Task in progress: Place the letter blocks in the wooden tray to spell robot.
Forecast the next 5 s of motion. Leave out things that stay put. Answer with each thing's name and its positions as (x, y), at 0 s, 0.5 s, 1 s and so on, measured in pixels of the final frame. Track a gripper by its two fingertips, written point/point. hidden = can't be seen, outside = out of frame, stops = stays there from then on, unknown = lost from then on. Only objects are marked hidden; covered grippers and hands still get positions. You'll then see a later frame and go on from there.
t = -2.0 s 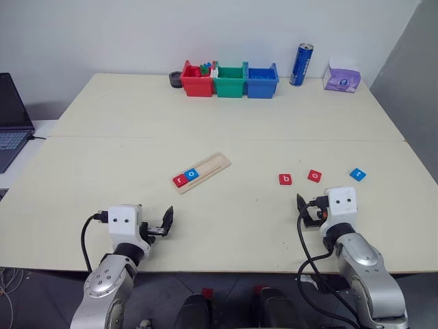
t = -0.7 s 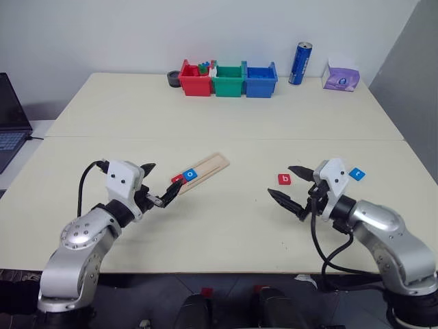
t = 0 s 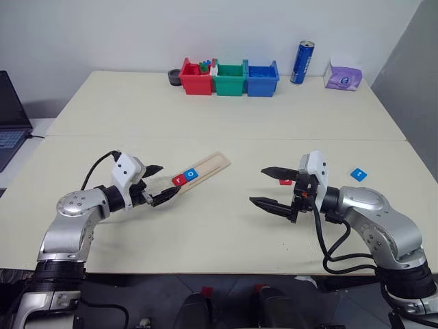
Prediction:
wooden tray: (201, 173) (201, 173) (201, 172) (202, 172) (213, 198) (227, 214) (228, 212) stops
red letter r block: (179, 180) (179, 180) (180, 181) (181, 180) (190, 200) (201, 211) (203, 208) stops
blue letter o block: (190, 174) (190, 174) (191, 174) (192, 174) (203, 197) (216, 210) (217, 209) stops
left gripper: (164, 167)/(181, 186) (170, 173)/(185, 191) (177, 172)/(191, 189) (182, 171)/(196, 186) (194, 190)/(201, 212) (209, 199)/(209, 227) (211, 197)/(209, 225) (212, 195)/(209, 223) (211, 196)/(208, 224) (212, 192)/(211, 220) (218, 180)/(222, 210)
right gripper: (249, 198)/(261, 171) (247, 201)/(259, 174) (245, 202)/(258, 174) (244, 202)/(257, 174) (249, 213)/(259, 182) (253, 222)/(259, 189) (253, 222)/(260, 190) (253, 222)/(261, 190) (254, 220)/(262, 188) (262, 210)/(276, 183) (283, 189)/(308, 175)

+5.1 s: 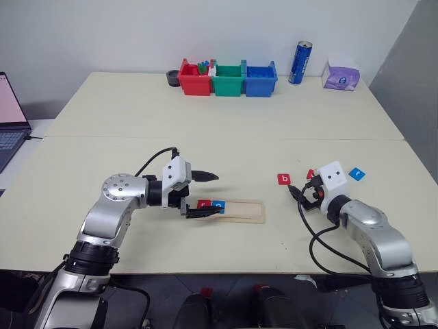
red letter b block: (284, 179) (284, 179) (284, 179) (285, 180) (293, 213) (292, 217) (292, 217) (291, 217) (274, 213) (257, 209) (239, 210)
left gripper: (219, 178)/(224, 208) (218, 178)/(223, 208) (218, 178)/(222, 208) (220, 180)/(225, 211) (224, 200)/(225, 235) (225, 197)/(226, 232) (227, 196)/(228, 231) (229, 197)/(229, 232) (217, 199)/(217, 234) (205, 202)/(206, 236) (197, 203)/(198, 236)
right gripper: (287, 185)/(315, 173) (281, 183)/(304, 175) (276, 183)/(295, 175) (281, 184)/(292, 178) (288, 219)/(300, 209) (274, 203)/(293, 190) (273, 207)/(286, 185) (285, 232)/(285, 203) (269, 226)/(269, 202) (254, 220)/(254, 200) (236, 218)/(236, 203)

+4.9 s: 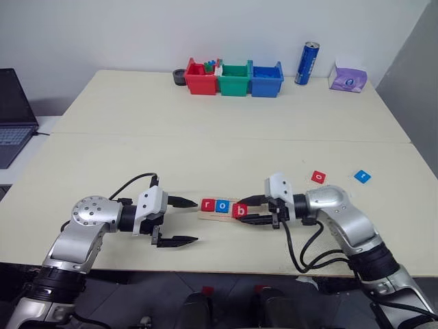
red letter o block: (318, 177) (316, 176) (313, 175) (313, 175) (313, 175) (318, 177) (313, 175) (314, 176) (314, 175) (313, 176) (309, 183)
left gripper: (198, 205)/(198, 239) (193, 195)/(197, 227) (189, 188)/(196, 217) (190, 186)/(196, 217) (191, 188)/(198, 218) (203, 181)/(209, 211) (241, 164)/(254, 191) (250, 163)/(265, 190) (252, 166)/(265, 193) (252, 167)/(264, 195) (250, 170)/(262, 198)
right gripper: (237, 219)/(237, 203) (233, 215)/(233, 201) (229, 212)/(231, 199) (229, 212)/(231, 199) (227, 220)/(230, 194) (241, 199)/(248, 171) (295, 180)/(318, 167) (306, 178)/(330, 169) (304, 179)/(326, 168) (306, 181)/(321, 171) (301, 188)/(315, 180)

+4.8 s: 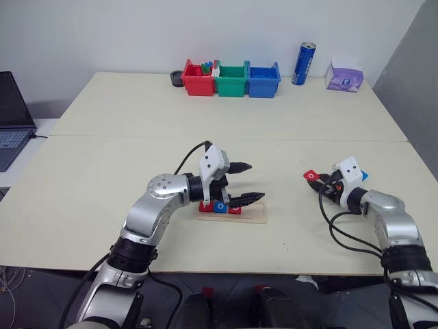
red letter o block: (311, 176) (304, 193) (297, 210) (296, 214) (297, 215) (295, 214) (276, 211) (250, 207) stops
left gripper: (253, 167)/(265, 194) (246, 176)/(258, 204) (240, 185)/(251, 215) (241, 186)/(252, 216) (242, 186)/(253, 216) (241, 188)/(252, 218) (222, 189)/(231, 220) (195, 191)/(202, 222) (198, 189)/(205, 220) (202, 187)/(209, 218) (205, 187)/(211, 217)
right gripper: (307, 181)/(318, 175) (292, 198)/(310, 188) (277, 216)/(301, 202) (288, 217)/(299, 197) (296, 221)/(295, 194) (292, 223)/(291, 202) (273, 219)/(274, 204) (247, 215)/(249, 200) stops

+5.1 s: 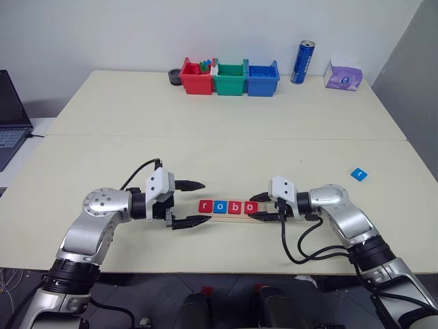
red letter o block: (250, 208) (250, 208) (250, 208) (248, 208) (243, 208) stops
left gripper: (205, 186)/(211, 217) (209, 186)/(214, 217) (209, 186)/(215, 217) (209, 188)/(216, 218) (211, 188)/(216, 219) (227, 177)/(236, 207) (255, 160)/(269, 188) (270, 149)/(288, 175) stops
right gripper: (248, 215)/(249, 199) (248, 215)/(251, 187) (258, 211)/(259, 204) (255, 210)/(256, 208) (248, 209)/(249, 207) (269, 198)/(280, 196) (307, 179)/(336, 178) (332, 168)/(370, 169) (341, 169)/(369, 172) (349, 170)/(368, 175) (351, 170)/(364, 176)

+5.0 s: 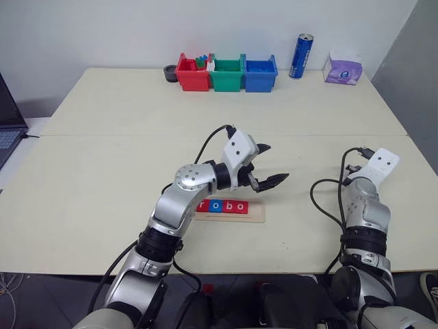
blue letter t block: hidden (315, 193) (297, 203) (300, 205) (300, 206) (300, 205) (300, 204) (267, 206) (258, 208) stops
left gripper: (271, 147)/(289, 174) (244, 184)/(256, 216) (238, 189)/(250, 223) (238, 190)/(249, 222) (239, 189)/(248, 223) (239, 188)/(247, 223) (240, 187)/(248, 222) (207, 187)/(214, 220) (201, 185)/(208, 218) (205, 184)/(211, 216) (208, 182)/(215, 214)
right gripper: (351, 170)/(364, 176) (309, 194)/(324, 192) (290, 204)/(306, 202) (289, 191)/(305, 177) (289, 197)/(300, 174) (291, 215)/(295, 189) (291, 212)/(293, 196) (259, 213)/(260, 199) (250, 215)/(252, 198) (249, 216)/(253, 195) (249, 218)/(254, 192)

